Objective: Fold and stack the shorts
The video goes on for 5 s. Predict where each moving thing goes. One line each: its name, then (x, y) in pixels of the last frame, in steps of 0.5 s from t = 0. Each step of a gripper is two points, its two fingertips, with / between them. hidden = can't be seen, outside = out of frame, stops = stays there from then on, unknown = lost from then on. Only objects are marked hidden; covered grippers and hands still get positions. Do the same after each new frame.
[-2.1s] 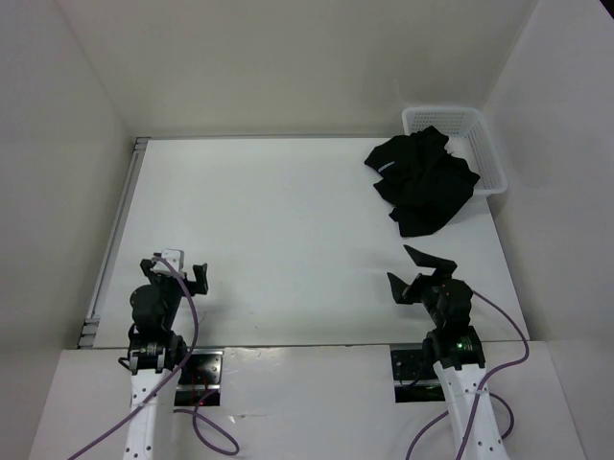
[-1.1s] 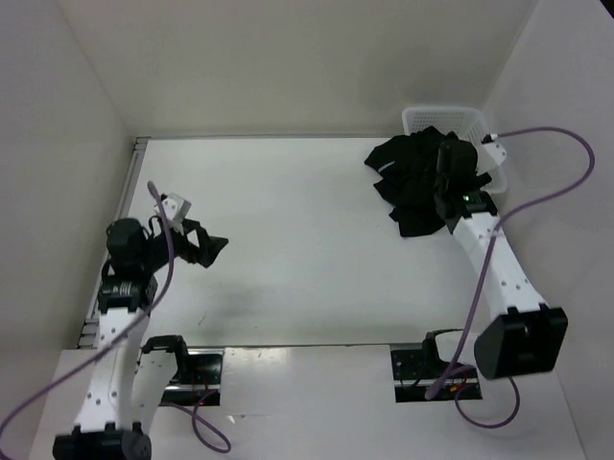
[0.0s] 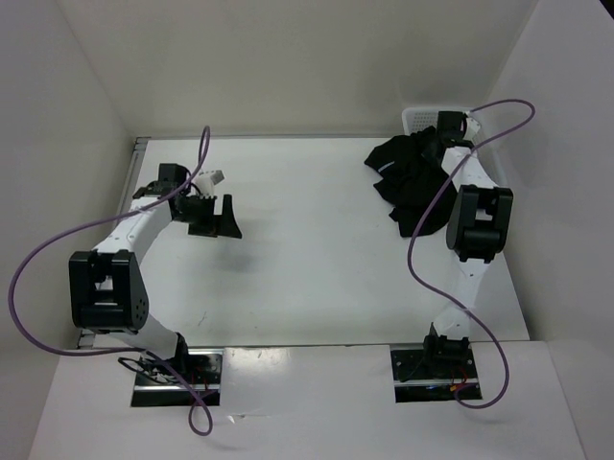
black shorts: (422, 180) (393, 160) (302, 174) (246, 222) (246, 222) (248, 223) (265, 224) (295, 222) (294, 218) (297, 217) (297, 224)
robot's left gripper: (219, 235)/(241, 235) (212, 208)/(236, 212) (192, 194)/(220, 199) (226, 233)/(251, 243) (228, 265)/(253, 279) (251, 272)/(251, 272) (208, 237)/(208, 237) (266, 260)/(286, 281) (296, 287)/(303, 298) (247, 248)/(247, 248) (205, 269)/(221, 273)
robot's right gripper: (433, 158)/(433, 158) (430, 64)/(430, 64) (287, 61)/(313, 68) (305, 155)/(330, 156) (300, 199)/(321, 203) (297, 207)/(298, 207) (344, 178)/(344, 178) (347, 197)/(347, 197) (358, 206)/(358, 206) (379, 204)/(379, 204) (370, 224)/(387, 231)

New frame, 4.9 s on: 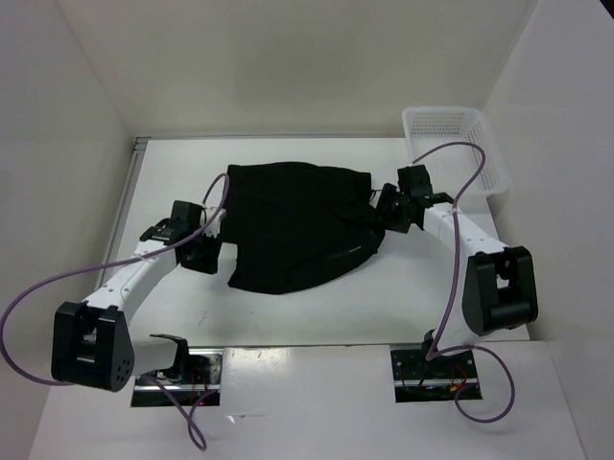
black shorts: (297, 224) (297, 224) (297, 224) (297, 218) (289, 219) (287, 219) (287, 219) (286, 220) (283, 224) stops
robot's left gripper: (204, 267)/(217, 270) (228, 261)/(246, 267) (240, 280)/(254, 287) (233, 264)/(233, 264) (213, 259)/(213, 259) (214, 259)/(214, 259) (214, 260)/(214, 260) (214, 262)/(214, 262) (206, 262)/(206, 262) (206, 266)/(206, 266) (207, 268)/(207, 268)
robot's right gripper: (371, 220)/(386, 226) (372, 224)/(389, 232) (373, 226)/(391, 236) (375, 222)/(376, 222) (325, 194)/(339, 199) (358, 233)/(365, 235) (352, 243)/(358, 244) (349, 251)/(349, 251) (362, 266)/(364, 267) (356, 255)/(368, 259) (349, 248)/(359, 250)

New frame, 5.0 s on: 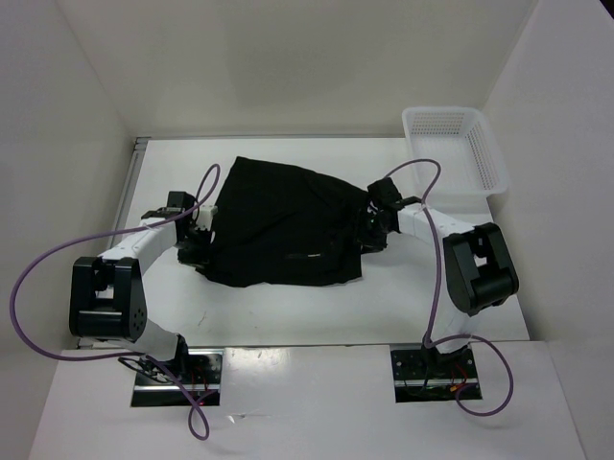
black shorts: (283, 226) (282, 226) (279, 226) (279, 219) (284, 165) (269, 179) (270, 207) (271, 217) (272, 218) (277, 225) (281, 240)
robot's left gripper: (207, 268)/(207, 268) (207, 267)/(207, 267) (208, 269)/(208, 269) (206, 249)/(206, 249) (186, 141)/(186, 141) (203, 248)/(203, 247) (189, 273)/(200, 273) (188, 275)/(205, 274) (206, 276)/(206, 276) (195, 272)/(197, 272) (187, 240)/(203, 239)
robot's right gripper: (350, 249)/(360, 251) (344, 259)/(352, 261) (344, 267)/(344, 267) (342, 231)/(342, 231) (348, 103)/(348, 103) (356, 234)/(359, 235) (355, 238)/(371, 247) (348, 249)/(360, 255) (352, 257)/(352, 257) (363, 263)/(363, 263) (354, 228)/(371, 235)

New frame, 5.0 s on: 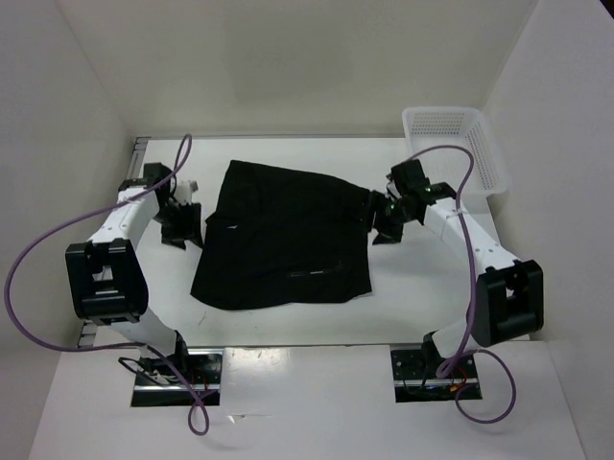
black shorts: (281, 240) (281, 240) (281, 240) (273, 243) (270, 246) (270, 246) (271, 241) (276, 223) (281, 205) (289, 232) (301, 260)
robot's left gripper: (187, 248)/(203, 246) (203, 218)/(218, 218) (210, 216)/(210, 216) (187, 223)/(204, 223) (207, 166)/(224, 167) (203, 172)/(223, 174) (218, 173)/(218, 173) (213, 142)/(213, 142) (205, 127)/(205, 127) (214, 223)/(214, 223) (209, 236)/(209, 236)
robot's right gripper: (356, 235)/(372, 242) (349, 182)/(366, 189) (357, 188)/(367, 193) (358, 191)/(358, 191) (345, 190)/(345, 190) (345, 190)/(345, 190) (345, 189)/(345, 189) (350, 151)/(350, 151) (356, 153)/(356, 153) (367, 199)/(367, 199) (383, 212)/(383, 212)

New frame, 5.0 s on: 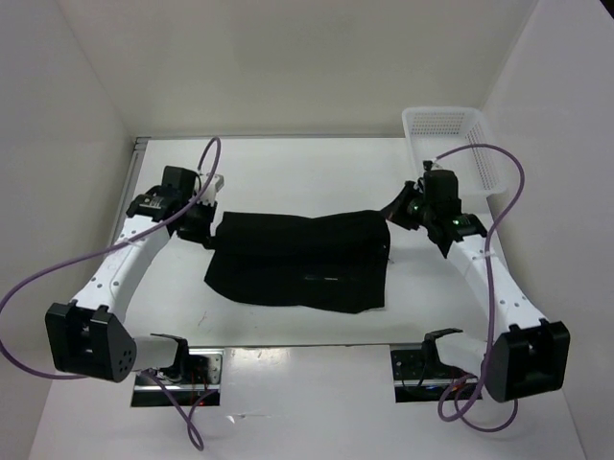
black shorts: (301, 260) (292, 273) (288, 279) (290, 280) (297, 257) (302, 238) stops
robot's left gripper: (209, 239)/(209, 239) (205, 279)/(205, 279) (192, 287)/(207, 291) (207, 259)/(225, 264) (216, 252)/(233, 257) (224, 223)/(241, 227) (219, 218)/(238, 223) (226, 220)/(229, 221) stops
robot's right gripper: (382, 212)/(382, 212) (379, 268)/(381, 269) (369, 301)/(370, 302) (350, 290)/(350, 290) (357, 260)/(357, 260) (363, 216)/(374, 220) (380, 225)/(394, 235) (381, 238)/(381, 238) (398, 233)/(398, 233) (371, 236)/(381, 244) (369, 237)/(382, 247)

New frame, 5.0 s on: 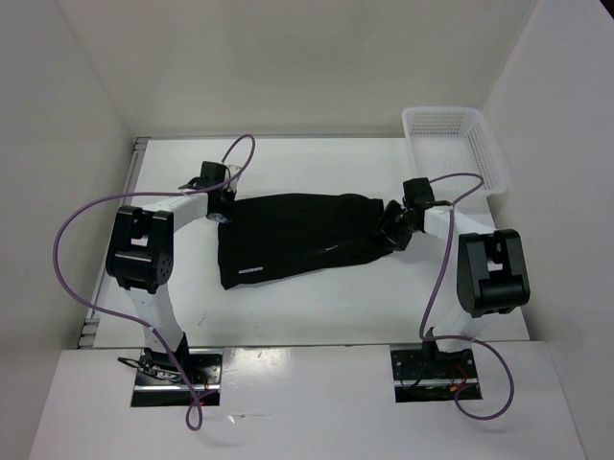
black shorts: (298, 236) (297, 235) (296, 236) (296, 238) (297, 236) (302, 230) (287, 232) (268, 237) stops
robot's left gripper: (225, 219)/(228, 219) (226, 219)/(227, 219) (226, 219)/(226, 219) (225, 219)/(228, 220) (225, 220)/(229, 221) (224, 213)/(239, 217) (235, 217)/(244, 219) (240, 214)/(242, 215) (220, 208)/(235, 210) (221, 187)/(237, 190) (238, 235)/(253, 239)
robot's right gripper: (369, 236)/(382, 246) (374, 242)/(374, 242) (381, 243)/(381, 243) (373, 240)/(392, 257) (376, 250)/(377, 251) (386, 224)/(386, 224) (321, 201)/(321, 201) (251, 224)/(251, 224) (228, 235)/(243, 221) (251, 237)/(269, 226) (296, 257)/(319, 252)

